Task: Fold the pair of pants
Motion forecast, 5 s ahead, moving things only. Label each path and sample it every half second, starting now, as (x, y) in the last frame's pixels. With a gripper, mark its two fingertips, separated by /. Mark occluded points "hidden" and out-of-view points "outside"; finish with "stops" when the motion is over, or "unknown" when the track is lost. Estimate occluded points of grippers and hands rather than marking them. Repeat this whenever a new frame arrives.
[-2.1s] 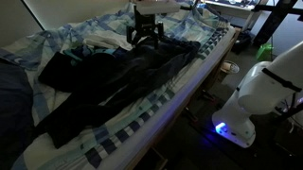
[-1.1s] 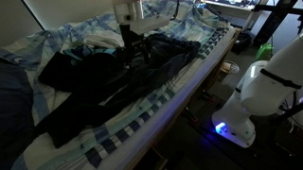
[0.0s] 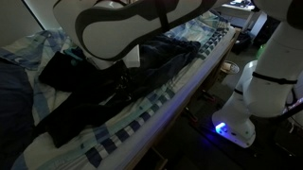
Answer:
dark pants: (119, 85) (119, 85) (119, 85) (119, 85) (119, 85) (119, 85) (119, 85) (119, 85) (118, 84) (116, 81) (115, 77)
gripper: (132, 86)/(132, 101) (130, 87)/(129, 102) (119, 97)/(121, 111) (119, 108)/(125, 121) (110, 105)/(117, 118) (108, 99)/(115, 111) (106, 100)/(113, 112) (108, 106)/(112, 113) (107, 108)/(107, 109) (97, 88)/(97, 89) (101, 66)/(101, 67)

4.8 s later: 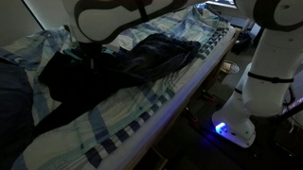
dark pants: (114, 77) (117, 77) (120, 76) (123, 76) (124, 76) (124, 75) (125, 75) stops
gripper: (97, 73)/(97, 74) (109, 58)/(109, 59) (127, 53)/(127, 54) (144, 54)/(143, 55) (145, 55)/(144, 56) (147, 53)/(147, 54) (156, 40)/(155, 41) (167, 36)/(166, 36) (179, 39)/(178, 39) (182, 44)/(181, 45) (184, 50)/(183, 50)

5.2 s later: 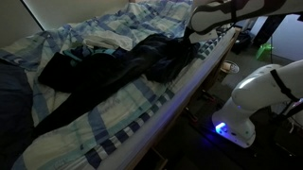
gripper: (185, 51)/(183, 52) (190, 47)/(180, 51) (188, 41)/(175, 48) (168, 46)/(160, 56) (150, 52)/(148, 65) (133, 65)/(136, 79) (123, 73)/(127, 88) (123, 74)/(127, 88) (114, 83)/(117, 97) (97, 101)/(103, 116) (84, 112)/(93, 126)

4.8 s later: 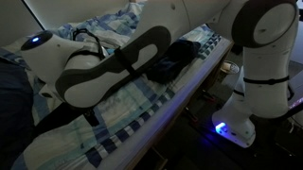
dark pants: (127, 74) (127, 74) (127, 74) (127, 74) (127, 74) (127, 74) (126, 74) (123, 72) (127, 68) (136, 65) (144, 61)
gripper: (88, 110)/(96, 124) (79, 111)/(88, 124) (71, 103)/(80, 117) (74, 101)/(81, 114) (73, 99)/(79, 111) (74, 103)/(77, 108) (74, 104)/(75, 104) (67, 89)/(67, 89) (76, 70)/(76, 70) (95, 59)/(95, 59) (111, 48)/(111, 49)

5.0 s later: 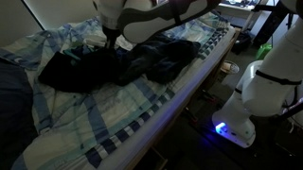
dark pants: (144, 61) (148, 61) (150, 60) (150, 60) (153, 59) (157, 57) (160, 55) (161, 55) stops
gripper: (111, 48)/(111, 49) (124, 45)/(124, 45) (130, 47)/(129, 47) (130, 47)/(130, 47) (134, 40)/(133, 41) (142, 27)/(141, 28) (150, 21)/(150, 21) (159, 22)/(159, 22) (166, 25)/(166, 25) (172, 29)/(172, 29) (170, 28)/(168, 29)

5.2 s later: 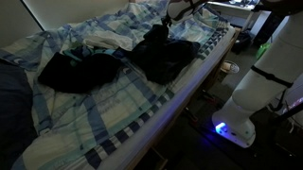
gripper: (169, 26)/(165, 27) (174, 11)/(164, 16) (179, 5)/(168, 11) (186, 10)/(174, 16) (191, 24)/(179, 31) (192, 33)/(179, 41) (190, 35)/(177, 41) (185, 43)/(170, 48) (185, 61)/(169, 62) (188, 69)/(173, 67) (187, 72)/(174, 66)

